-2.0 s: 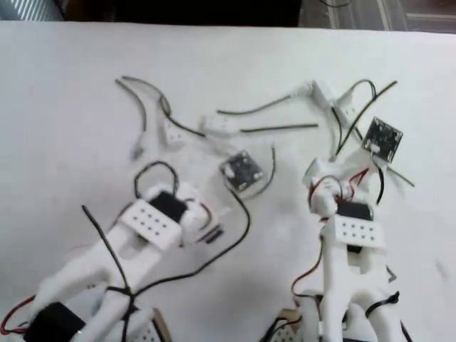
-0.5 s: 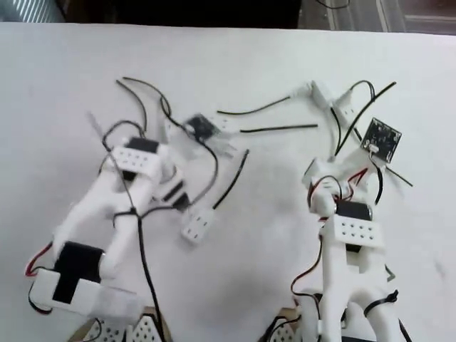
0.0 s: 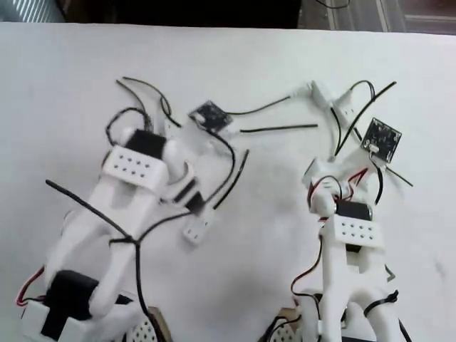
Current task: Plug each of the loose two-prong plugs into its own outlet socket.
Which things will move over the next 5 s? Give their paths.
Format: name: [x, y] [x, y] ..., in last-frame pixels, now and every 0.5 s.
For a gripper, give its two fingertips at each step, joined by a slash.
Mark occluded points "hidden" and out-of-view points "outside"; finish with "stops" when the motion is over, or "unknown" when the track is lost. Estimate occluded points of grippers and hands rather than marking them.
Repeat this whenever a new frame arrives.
white outlet socket with black cord: [199, 224] [199, 224] [203, 209] [213, 196] [218, 198] [219, 210] [221, 212] [222, 215] [224, 217] [228, 202] [217, 165]
left gripper: [200, 211]/[175, 184] [207, 239]/[182, 214] [209, 220]/[194, 202] [221, 206]/[210, 188] [225, 209]/[214, 190] [224, 219]/[213, 198] [224, 219]/[211, 195] [226, 226]/[213, 203] [227, 234]/[214, 211] [232, 217]/[219, 195] [229, 179]/[214, 160]

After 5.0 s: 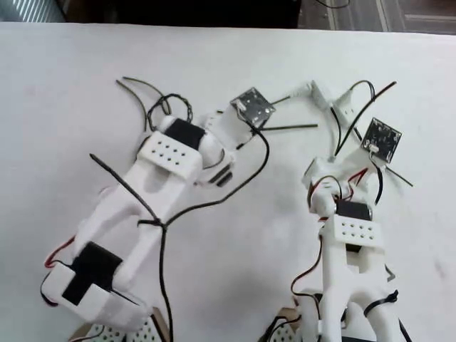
white outlet socket with black cord: [217, 165] [226, 197] [227, 205] stops
white two-prong plug with black cord: [331, 162] [331, 162] [331, 162] [303, 161] [256, 189] [204, 223] [209, 212] [218, 207] [228, 197] [228, 205] [225, 205]
left gripper: [229, 179]/[214, 160] [236, 213]/[220, 191] [238, 216]/[219, 192] [203, 193]/[189, 177] [188, 186]/[177, 176] [182, 185]/[171, 180] [199, 205]/[190, 197] [191, 199]/[181, 191] [180, 202]/[171, 195] [154, 203]/[147, 198] [154, 205]/[147, 200]
right gripper: [318, 161]/[333, 168] [318, 161]/[333, 168] [318, 161]/[333, 168] [293, 162]/[310, 164] [248, 191]/[264, 188] [199, 228]/[213, 220] [203, 217]/[217, 209] [209, 208]/[224, 203] [217, 196]/[234, 194] [217, 204]/[234, 202] [214, 204]/[231, 201]

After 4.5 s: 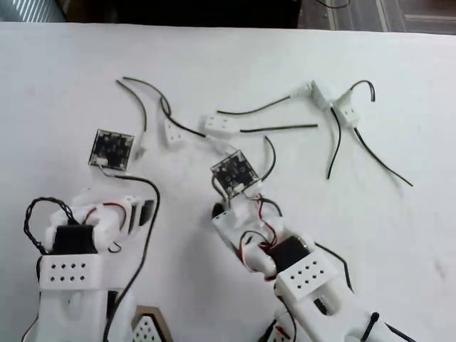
white outlet socket with black cord: [229, 208] [229, 207] [229, 206] [230, 206] [230, 207] [233, 205] [235, 204] [235, 204] [226, 200] [222, 194] [240, 189]
white two-prong plug with black cord: [228, 205] [225, 205] [221, 205] [219, 208] [216, 207] [223, 212] [226, 213] [225, 212] [212, 208] [205, 200] [227, 183]
right gripper: [217, 204]/[234, 202] [214, 204]/[231, 201] [211, 204]/[228, 201] [209, 209]/[226, 204] [207, 209]/[224, 203] [221, 216]/[235, 203] [236, 221]/[261, 180] [231, 226]/[259, 178] [218, 221]/[238, 183] [220, 209]/[233, 180] [237, 204]/[253, 177]

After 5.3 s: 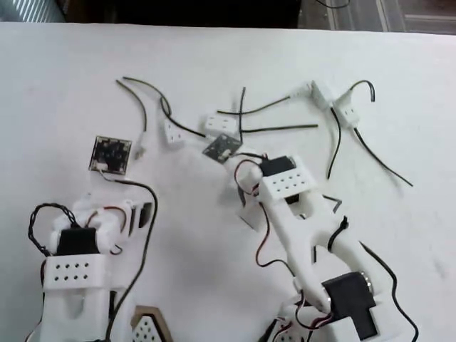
white outlet socket with black cord: [251, 182] [249, 182] [258, 175] [307, 156] [347, 140] [349, 137] stops
white two-prong plug with black cord: [243, 158] [244, 160] [264, 156] [317, 140] [360, 127] [363, 125] stops
white two-prong plug with black cord: [216, 143] [216, 143] [216, 143] [216, 143] [216, 143] [216, 143] [216, 143] [216, 143] [210, 144] [210, 147] [228, 172]
white outlet socket with inserted plug: [346, 112] [346, 112] [346, 112] [356, 109] [363, 107] stops
right gripper: [243, 205]/[262, 176] [231, 203]/[257, 175] [242, 189]/[269, 169] [291, 171]/[318, 151] [331, 154]/[359, 136] [334, 141]/[363, 129] [287, 144]/[318, 128] [219, 152]/[245, 134] [201, 154]/[220, 138] [205, 157]/[220, 143] [227, 182]/[241, 169]

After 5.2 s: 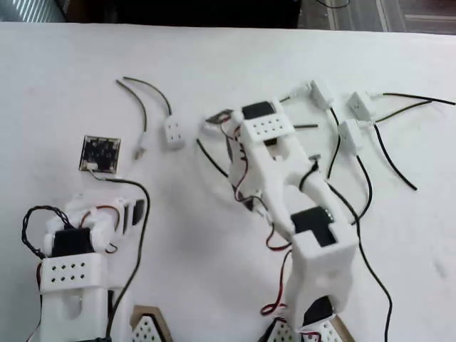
white two-prong plug with black cord: [237, 184] [247, 194] [245, 193] [249, 181] [248, 178] [249, 179] [250, 180] [251, 181] [258, 183] [234, 186] [215, 190]
left gripper: [143, 202]/[136, 197] [143, 202]/[136, 197] [143, 202]/[136, 197] [143, 202]/[136, 197] [143, 202]/[136, 197] [143, 202]/[136, 197] [143, 202]/[136, 197] [143, 202]/[136, 197] [159, 190]/[150, 185] [190, 176]/[164, 168] [205, 176]/[172, 164]
right gripper: [237, 194]/[251, 182] [246, 201]/[260, 190] [241, 204]/[256, 191] [243, 192]/[259, 181] [243, 190]/[258, 179] [242, 190]/[258, 178] [244, 190]/[260, 179] [244, 190]/[260, 180] [252, 190]/[267, 183] [228, 195]/[244, 189] [211, 199]/[225, 193]

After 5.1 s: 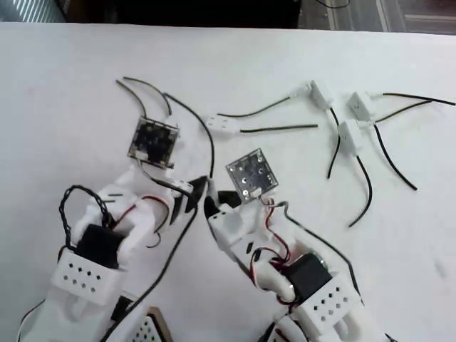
white two-prong plug with black cord: [212, 191] [223, 188] [239, 182] [279, 160] [280, 160] [280, 160] [281, 160] [284, 159] [299, 158] [309, 157] [311, 157]
white outlet socket with black cord: [173, 130] [173, 130] [173, 130] [173, 130] [173, 130] [173, 130] [172, 125] [183, 117] [192, 142] [200, 172] [217, 196]
left gripper: [207, 177]/[173, 165] [205, 182]/[172, 166] [200, 181]/[168, 164] [185, 157]/[154, 145] [189, 133]/[156, 125] [188, 133]/[159, 128] [186, 127]/[164, 123] [198, 120]/[177, 113] [208, 146]/[189, 135] [213, 180]/[198, 164] [224, 210]/[212, 192]
right gripper: [208, 199]/[222, 193] [217, 193]/[232, 191] [231, 183]/[247, 185] [270, 158]/[284, 165] [271, 156]/[285, 163] [271, 156]/[285, 163] [272, 156]/[286, 163] [275, 155]/[289, 163] [291, 154]/[304, 162] [302, 153]/[313, 162] [304, 153]/[316, 162]

